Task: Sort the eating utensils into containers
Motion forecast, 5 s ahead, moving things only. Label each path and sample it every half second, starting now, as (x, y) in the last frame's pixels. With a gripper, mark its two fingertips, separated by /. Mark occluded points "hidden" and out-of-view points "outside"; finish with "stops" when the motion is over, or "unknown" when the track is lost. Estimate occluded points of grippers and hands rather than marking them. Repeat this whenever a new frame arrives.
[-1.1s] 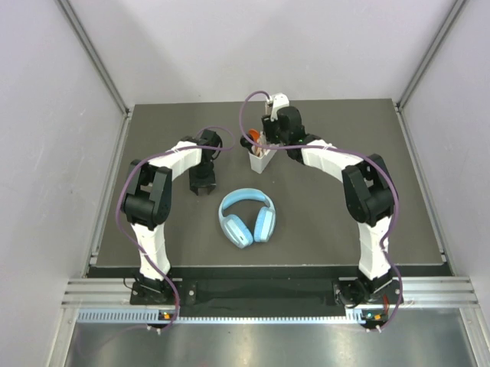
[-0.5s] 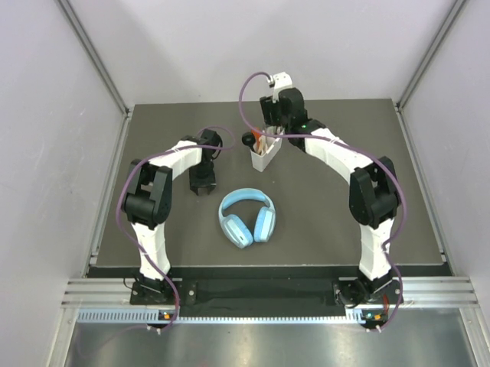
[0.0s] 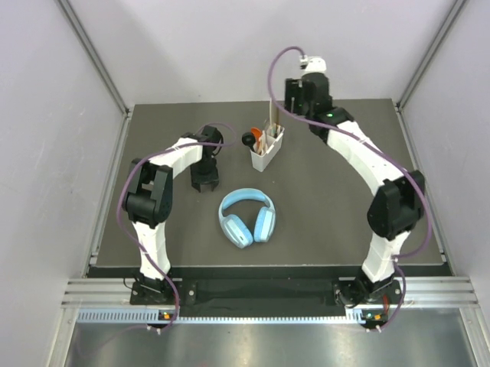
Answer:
white caddy with utensils: (266, 149) (266, 149) (266, 149) (266, 149) (266, 149) (266, 149) (265, 154) (264, 156) stops
robot's left gripper: (200, 190)/(212, 189) (208, 173)/(220, 170) (203, 168)/(214, 164) (212, 160)/(222, 154) (234, 151)/(243, 145) (255, 161)/(263, 155) (255, 166)/(263, 161) (248, 170)/(257, 165) (245, 175)/(254, 170) stops
robot's right gripper: (289, 101)/(309, 100) (313, 135)/(332, 137) (318, 158)/(333, 166) (316, 153)/(329, 161) (288, 141)/(297, 147) (278, 145)/(287, 151) (273, 158)/(282, 164) (273, 168)/(283, 174) (271, 173)/(281, 178) stops

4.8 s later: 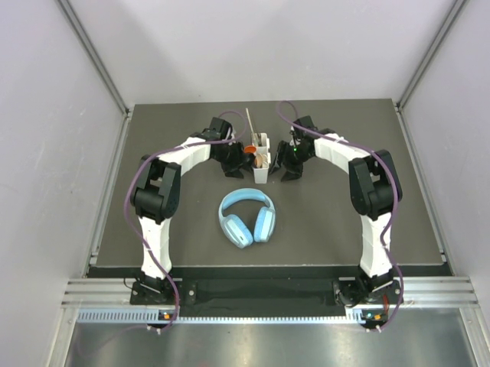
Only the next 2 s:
robot's left gripper: (244, 176)/(253, 171) (232, 169)/(242, 164) (209, 159)/(219, 154) stops
robot's right gripper: (269, 175)/(280, 180) (282, 160)/(293, 166) (303, 154)/(317, 157) (312, 150)/(326, 153) (313, 145)/(327, 149)

